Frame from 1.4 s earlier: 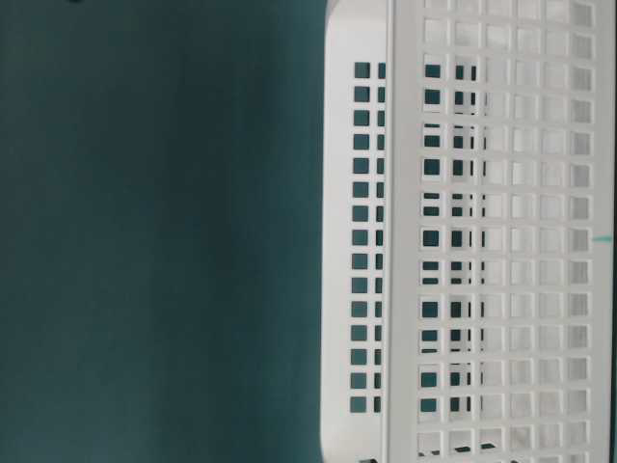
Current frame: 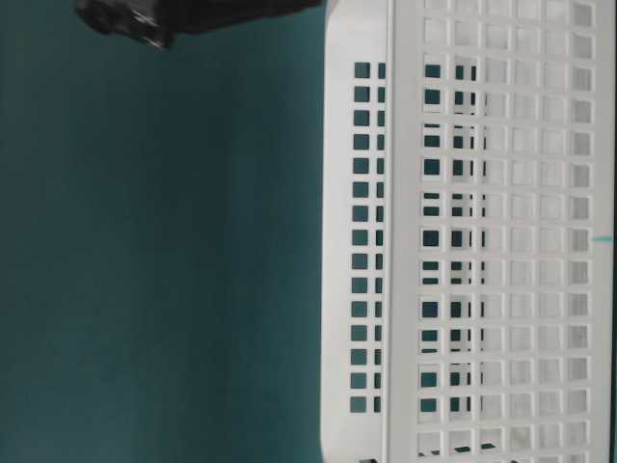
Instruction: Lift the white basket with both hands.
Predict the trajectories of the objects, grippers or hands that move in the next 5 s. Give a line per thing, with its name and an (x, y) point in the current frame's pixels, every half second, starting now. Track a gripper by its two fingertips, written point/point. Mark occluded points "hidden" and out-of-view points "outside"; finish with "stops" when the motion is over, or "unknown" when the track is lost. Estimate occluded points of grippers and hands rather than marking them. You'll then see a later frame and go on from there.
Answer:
white plastic basket: (469, 236) (469, 236) (469, 236) (470, 238) (441, 241) (367, 239) (105, 241) (22, 236) (2, 232) (2, 230) (67, 231)
left gripper: outside (425, 449)/(420, 461) (473, 422)/(470, 461) (480, 440)/(478, 461) (453, 455)/(453, 461) (375, 455)/(375, 461) outside outside outside outside outside
right gripper: (326, 0)/(318, 0) (417, 64)/(417, 0) (464, 59)/(461, 0) (474, 41)/(471, 1) (453, 13)/(453, 2) (382, 10)/(382, 0) (150, 8)/(150, 0) outside outside outside outside

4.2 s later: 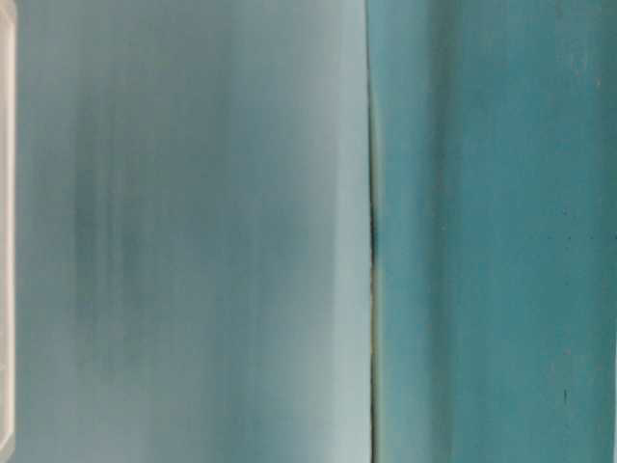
white plastic basket: (3, 230) (3, 230) (111, 232) (233, 234) (379, 237) (442, 241) (458, 239) (460, 237) stops
left gripper: outside outside outside (239, 461)/(239, 461) (382, 455)/(382, 461) (450, 458)/(450, 461) (467, 452)/(467, 461) (471, 448)/(470, 460) (475, 447)/(474, 461) (469, 425)/(463, 461) (446, 398)/(437, 461)
right gripper: outside outside outside (229, 10)/(229, 1) (381, 14)/(381, 3) (459, 8)/(459, 0) (480, 7)/(480, 0) (484, 5)/(484, 0) (483, 9)/(483, 0) (469, 42)/(461, 0) (449, 86)/(441, 0)

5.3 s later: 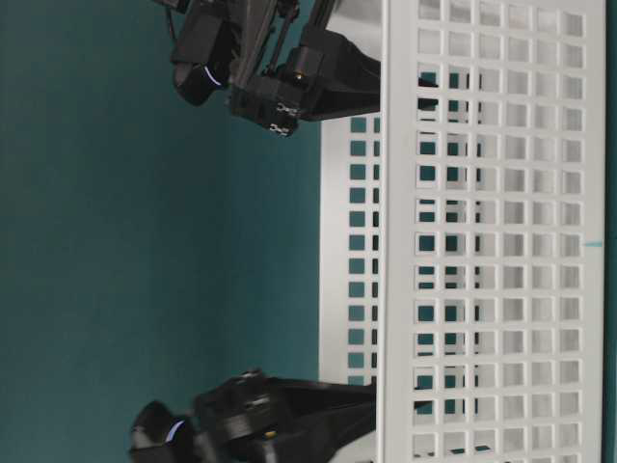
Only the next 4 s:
white plastic basket: (463, 240) (439, 239) (443, 231) (459, 225) stops
left gripper: (432, 395)/(424, 461) (362, 409)/(356, 461) (305, 438)/(300, 461) (236, 457)/(231, 461) outside outside outside outside outside
right gripper: (445, 96)/(443, 0) (370, 88)/(375, 0) (349, 64)/(354, 0) (361, 14)/(352, 0) (268, 13)/(266, 0) (150, 24)/(159, 0) (31, 35)/(53, 0) outside outside

